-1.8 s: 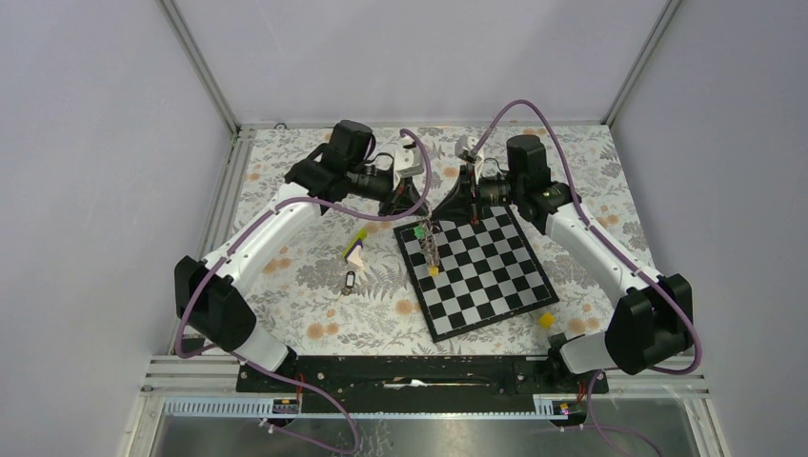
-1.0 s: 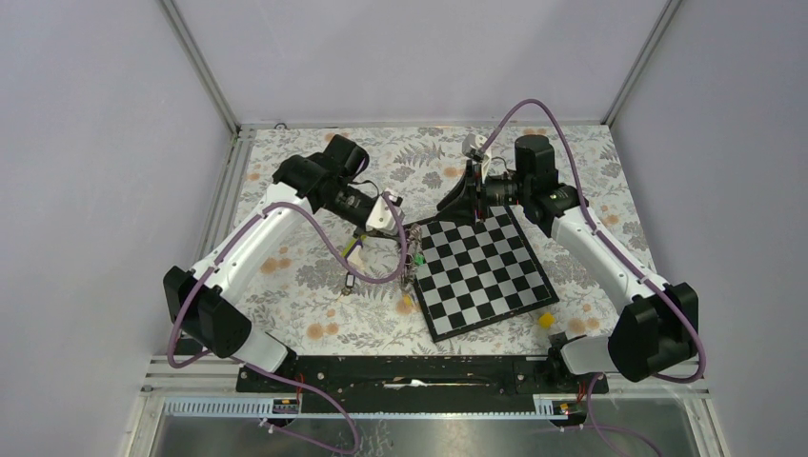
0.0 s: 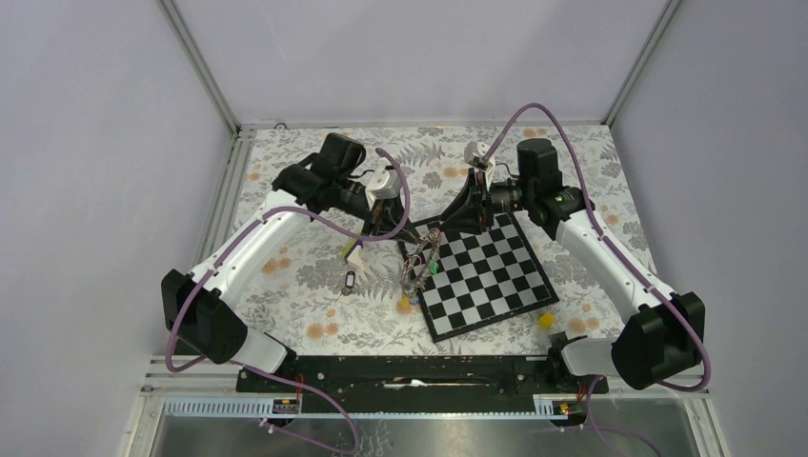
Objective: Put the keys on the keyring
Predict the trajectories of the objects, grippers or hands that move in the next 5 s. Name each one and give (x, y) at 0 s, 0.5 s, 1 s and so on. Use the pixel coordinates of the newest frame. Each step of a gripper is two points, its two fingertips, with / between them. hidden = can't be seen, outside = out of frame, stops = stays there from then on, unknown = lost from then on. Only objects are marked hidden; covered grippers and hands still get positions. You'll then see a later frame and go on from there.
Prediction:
large metal keyring: (420, 256) (422, 254) (427, 234) (426, 233) (425, 233) (425, 231) (426, 228) (426, 226) (426, 224) (428, 238) (434, 239)
key with green tag: (433, 268) (437, 266) (433, 237) (424, 235) (424, 234) (426, 231) (428, 228) (428, 225) (428, 222) (421, 234) (420, 236)
key with yellow tag: (405, 302) (407, 299) (416, 274) (423, 275) (422, 276) (419, 274) (417, 272) (420, 269) (423, 265) (431, 275) (440, 271)
robot's left gripper: (419, 240)/(419, 240) (423, 232)/(423, 232) (427, 216)/(427, 216) (428, 211)/(428, 211) (428, 209)/(428, 209) (427, 208)/(427, 208) (428, 207)/(428, 207) (429, 207)/(429, 207) (428, 207)/(428, 207) (430, 209)/(430, 209) (435, 215)/(435, 215)
robot's right gripper: (440, 227)/(440, 218) (442, 233)/(442, 224) (438, 236)/(438, 228) (433, 229)/(431, 222) (428, 234)/(427, 229) (427, 235)/(427, 231) (426, 232)/(426, 228) (425, 231)/(425, 229) (425, 231)/(425, 229) (441, 225)/(441, 216) (449, 241)/(450, 226)

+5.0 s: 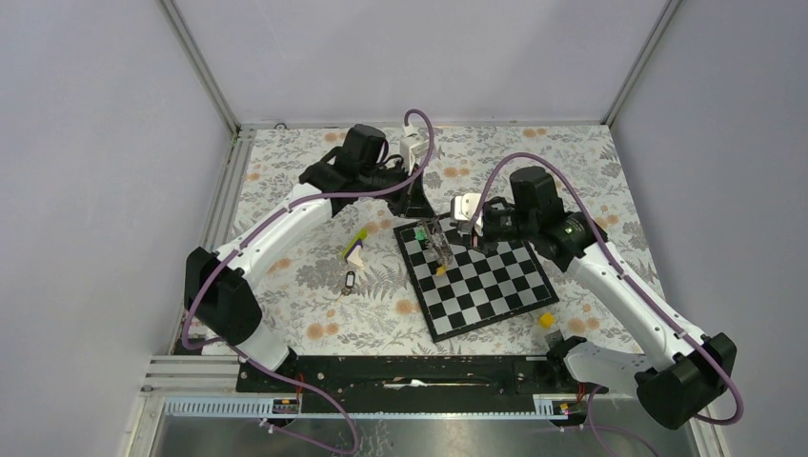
large metal keyring: (434, 239) (437, 242) (437, 242) (437, 242) (439, 245) (448, 247) (442, 247) (436, 248) (441, 257) (441, 258) (437, 249)
key with green tag: (420, 236) (423, 249) (422, 247) (420, 246) (424, 249) (431, 255) (430, 248) (425, 243) (425, 243) (428, 246) (422, 243)
key with yellow tag: (441, 270) (452, 275) (453, 274) (453, 273) (457, 276) (470, 281) (455, 283) (445, 284) (448, 288) (450, 284) (450, 277)
robot's left gripper: (436, 215)/(436, 215) (438, 218)/(439, 218) (440, 219)/(440, 219) (441, 220)/(441, 220) (440, 220)/(440, 220) (438, 220)/(438, 221) (438, 216)/(438, 216) (433, 209)/(436, 215) (426, 203)/(431, 223) (427, 217)/(425, 241) (436, 225)/(435, 242)

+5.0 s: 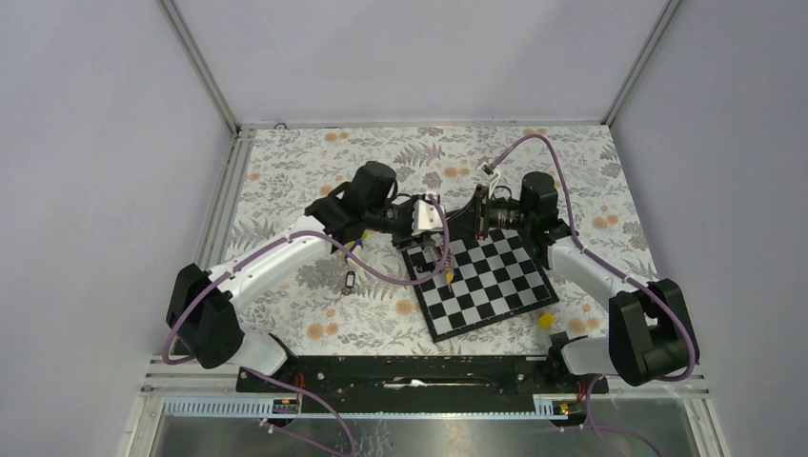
large metal keyring: (437, 249) (442, 247) (448, 246) (453, 245) (438, 252) (435, 256) (439, 259) stops
key with green tag: (422, 242) (424, 242) (428, 242) (431, 241) (423, 245) (427, 246) (432, 249) (436, 250) (436, 250) (439, 249) (444, 255)
key with yellow tag: (449, 276) (449, 275) (460, 269) (470, 263) (433, 281) (420, 288) (435, 293) (446, 295) stops
robot's left gripper: (436, 225)/(435, 242) (439, 219)/(440, 229) (440, 226)/(440, 227) (442, 224)/(442, 225) (440, 233)/(440, 233) (438, 238)/(438, 238) (442, 241)/(442, 241) (444, 237)/(444, 238) (445, 238)/(445, 238) (441, 220)/(443, 238) (441, 223)/(441, 240)
robot's right gripper: (439, 229)/(441, 226) (440, 227)/(441, 224) (440, 225)/(442, 222) (447, 222)/(449, 219) (453, 218)/(455, 215) (456, 231)/(457, 226) (451, 239)/(452, 234) (446, 243)/(446, 238) (444, 242)/(444, 242) (445, 232)/(445, 232) (450, 241)/(450, 241)

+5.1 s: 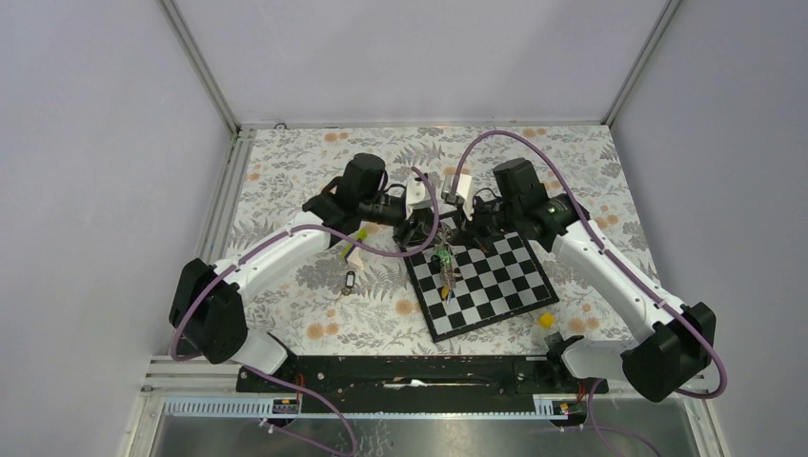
key with green tag: (444, 256) (452, 266) (452, 265) (449, 263) (438, 260) (441, 257) (447, 265) (449, 266) stops
key with yellow tag: (444, 293) (438, 297) (436, 293) (440, 295) (445, 297) (439, 297) (430, 297) (417, 287) (429, 299) stops
robot's left gripper: (441, 225)/(441, 240) (446, 232)/(445, 242) (448, 238)/(448, 239) (447, 235)/(447, 235) (447, 238)/(447, 239) (448, 236)/(448, 237) (448, 235)/(448, 235) (448, 226)/(448, 235) (446, 230)/(445, 241) (451, 239)/(450, 246) (451, 240)/(450, 247)
robot's right gripper: (450, 242)/(450, 242) (450, 242)/(450, 242) (449, 241)/(449, 241) (457, 236)/(461, 225) (452, 240)/(454, 227) (451, 239)/(452, 231) (449, 237)/(449, 236) (450, 240)/(450, 240) stops

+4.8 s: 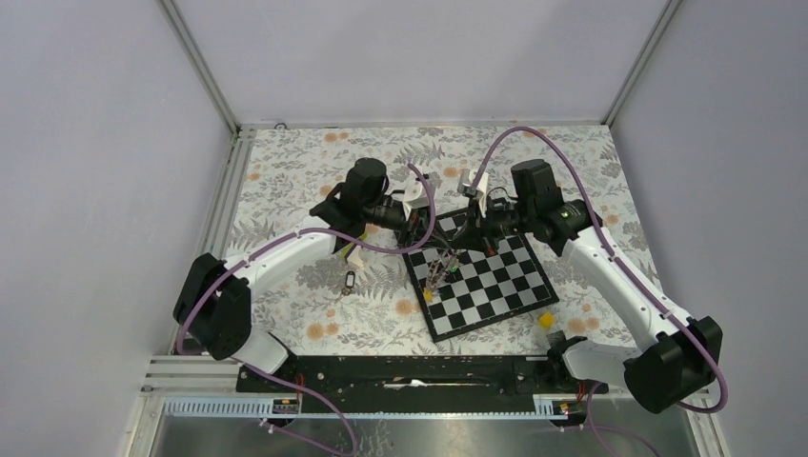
key with yellow tag: (428, 294) (429, 294) (432, 298) (436, 301) (442, 302) (441, 301) (440, 300) (440, 300) (439, 299) (438, 295) (447, 298)
robot's right gripper: (451, 245)/(451, 245) (451, 244)/(451, 244) (451, 244)/(451, 244) (451, 245)/(451, 245) (451, 245)/(451, 245) (451, 245)/(451, 245) (451, 245)/(451, 245) (451, 245)/(451, 245) (451, 245)/(451, 245) (458, 239)/(461, 228) (459, 239)/(462, 225)

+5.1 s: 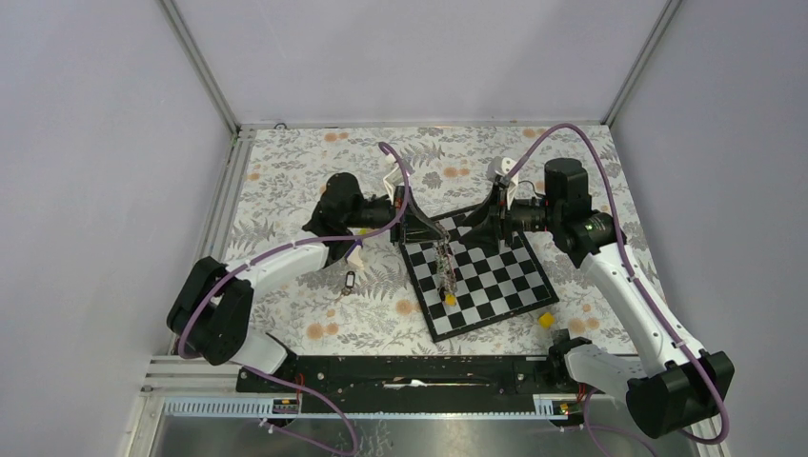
large metal keyring: (444, 259) (433, 239) (424, 224) (414, 216) (412, 213) (380, 176) (361, 158) stops
key with green tag: (443, 260) (417, 244) (410, 234) (399, 232) (398, 231) (367, 189) (350, 184) (349, 191) (354, 190) (350, 189) (348, 186)
key with yellow tag: (451, 299) (444, 272) (442, 254) (437, 241) (433, 240) (399, 204) (388, 184) (384, 181) (385, 190) (373, 191) (388, 183)
robot's left gripper: (445, 235)/(445, 235) (435, 210)/(435, 210) (423, 197)/(423, 197) (411, 192)/(411, 192) (411, 190)/(411, 190) (378, 145)/(378, 145) (352, 134)/(352, 134) stops
robot's right gripper: (459, 239)/(462, 223) (460, 239)/(467, 213) (458, 224)/(469, 197) (456, 221)/(468, 197) (455, 219)/(466, 196) (421, 255)/(428, 226) (367, 285)/(368, 264) (351, 287)/(355, 273) (352, 290)/(356, 281) (350, 290)/(352, 285) (352, 289)/(352, 289)

